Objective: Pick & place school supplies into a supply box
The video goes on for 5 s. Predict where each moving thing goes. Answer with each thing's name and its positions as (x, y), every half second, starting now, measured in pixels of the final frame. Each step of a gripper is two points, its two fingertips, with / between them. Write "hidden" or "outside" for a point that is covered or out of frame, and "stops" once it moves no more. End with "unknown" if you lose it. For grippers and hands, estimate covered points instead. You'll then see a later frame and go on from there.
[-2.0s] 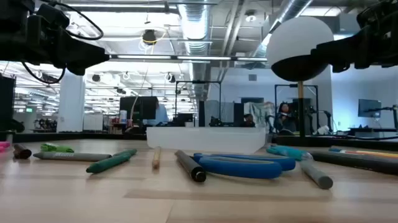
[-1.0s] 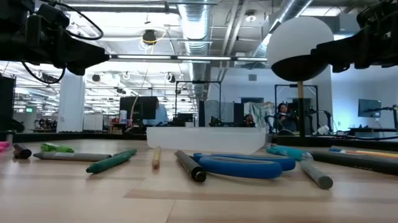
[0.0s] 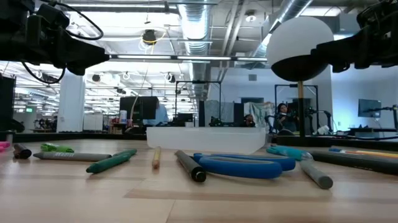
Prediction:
robot's left gripper: (109, 58)/(104, 53) (109, 58)/(104, 53) (109, 58)/(104, 53) (107, 59)/(101, 51) (98, 1)/outside outside outside (113, 37)/(101, 30) (77, 103)/(59, 106) (78, 125)/(58, 129) (61, 149)/(45, 153)
robot's right gripper: (316, 49)/(311, 52) (316, 49)/(311, 52) (316, 49)/(311, 52) (316, 46)/(311, 51) (314, 23)/(311, 31) outside outside outside (272, 2)/(261, 6) outside/(260, 4) outside

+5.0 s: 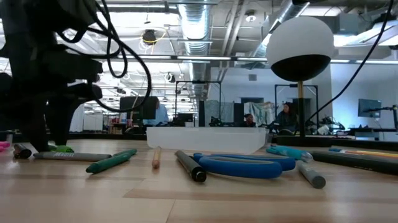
lime green pen: (57, 148) (59, 149) (61, 148) (96, 127) (171, 91) (196, 103) hidden hidden hidden hidden hidden
robot's left gripper: (61, 149)/(45, 153) (58, 150)/(48, 152) (65, 149)/(62, 150) (93, 129)/(91, 129) (178, 86)/(177, 87) (197, 116)/(196, 117) (202, 117)/(200, 123) (194, 101)/(190, 108) (165, 101)/(160, 107) stops
robot's right gripper: outside outside outside/(269, 3) outside/(269, 4) (278, 0)/(266, 6) (283, 13)/(271, 18) (278, 41)/(270, 43) (309, 95)/(309, 98) (370, 118)/(374, 122) (397, 152)/outside outside

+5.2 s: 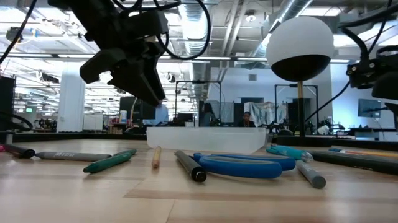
yellow pencil: (384, 154) (387, 154) (324, 119) (263, 93) (228, 105) (222, 115) hidden hidden hidden hidden hidden
black pen: (19, 151) (19, 151) (19, 151) (19, 151) (19, 151) (19, 151) (19, 151) (19, 151) (18, 151) (26, 150) (54, 147)
gray Sharpie marker: (73, 157) (73, 157) (73, 157) (73, 157) (73, 157) (73, 157) (73, 157) (73, 157) (73, 157) (80, 156) (94, 155)
robot's left gripper: (164, 98)/(158, 104) (157, 101)/(151, 107) (137, 103)/(128, 110) (108, 99)/(95, 106) (92, 110)/(79, 118) (85, 116)/(70, 123) (60, 127)/(38, 133) (40, 132)/(15, 139) (31, 152)/(3, 161) (33, 157)/(24, 159) (72, 152)/(67, 154)
robot's right gripper: outside outside (351, 117)/(351, 116) (240, 87)/(240, 87) (219, 113)/(220, 113) (211, 111)/(213, 110) (204, 102)/(207, 100) (220, 98)/(218, 94) (255, 82)/(248, 77) (312, 61)/(305, 58) (358, 70)/(348, 68)

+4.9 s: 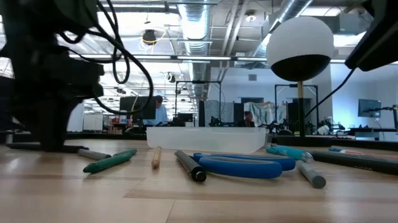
black pen: (47, 147) (72, 147) (84, 147) (94, 146) (100, 146) (100, 146) (101, 146) (101, 146) (94, 143) (103, 122) (155, 93)
robot's left gripper: (63, 153)/(58, 155) (89, 151)/(84, 153) (93, 151)/(90, 153) (106, 144)/(105, 144) (114, 135)/(114, 135) (110, 147)/(104, 150) (102, 152)/(96, 153) (94, 160)/(93, 160) (90, 149)/(89, 149) (108, 124)/(107, 124) (165, 76)/(164, 76)
robot's right gripper: (359, 69)/(348, 67) (353, 76)/(343, 73) (341, 81)/(333, 78) (341, 81)/(333, 78) (341, 81)/(334, 78) (342, 80)/(334, 77) (342, 80)/(334, 77) (332, 81)/(326, 79) stops

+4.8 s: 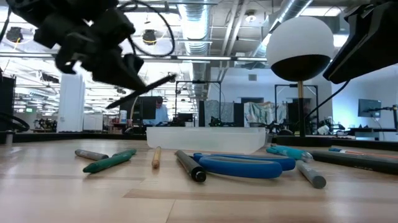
black pen: (141, 92) (184, 94) (204, 109) (205, 114) (203, 126) hidden hidden hidden hidden hidden hidden
robot's left gripper: (150, 88)/(149, 88) (191, 88)/(190, 88) (214, 110)/(213, 110) (212, 112)/(212, 113) (211, 113)/(209, 117) (196, 129)/(194, 132) (197, 126)/(194, 129) (202, 91)/(199, 94) (195, 60)/(191, 60) (181, 55)/(177, 56) (176, 60)/(172, 62)
robot's right gripper: (332, 81)/(326, 78) (332, 81)/(326, 78) (332, 81)/(326, 78) (332, 81)/(326, 78) (332, 81)/(327, 79) (345, 109)/(349, 109) (349, 138)/(357, 136) (358, 157)/(366, 155) (371, 163)/(374, 162) (372, 162)/(372, 161) (363, 157)/(363, 157)

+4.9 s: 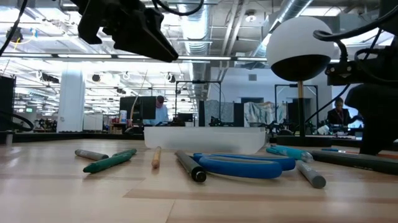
orange pencil with blue eraser: (368, 154) (368, 154) (368, 154) (367, 154) (367, 154) (367, 147) (353, 118) (293, 98) (243, 95) (226, 94) hidden
robot's left gripper: (178, 57)/(173, 59) (175, 62)/(170, 64) (175, 62)/(170, 64) (174, 63)/(170, 64) (174, 62)/(170, 64) (174, 62)/(170, 64) (171, 66)/(167, 68) (138, 80)/(131, 83) (85, 60)/(78, 64) (78, 52)/(72, 55) (78, 52)/(71, 56)
robot's right gripper: (365, 158)/(365, 158) (361, 156)/(361, 156) (360, 156)/(361, 156) (360, 157)/(360, 156) (359, 157)/(360, 156) (360, 154)/(361, 154) (337, 115)/(337, 115) (256, 93)/(256, 93) (204, 83)/(205, 83) (194, 82)/(194, 82) (187, 99)/(188, 99)

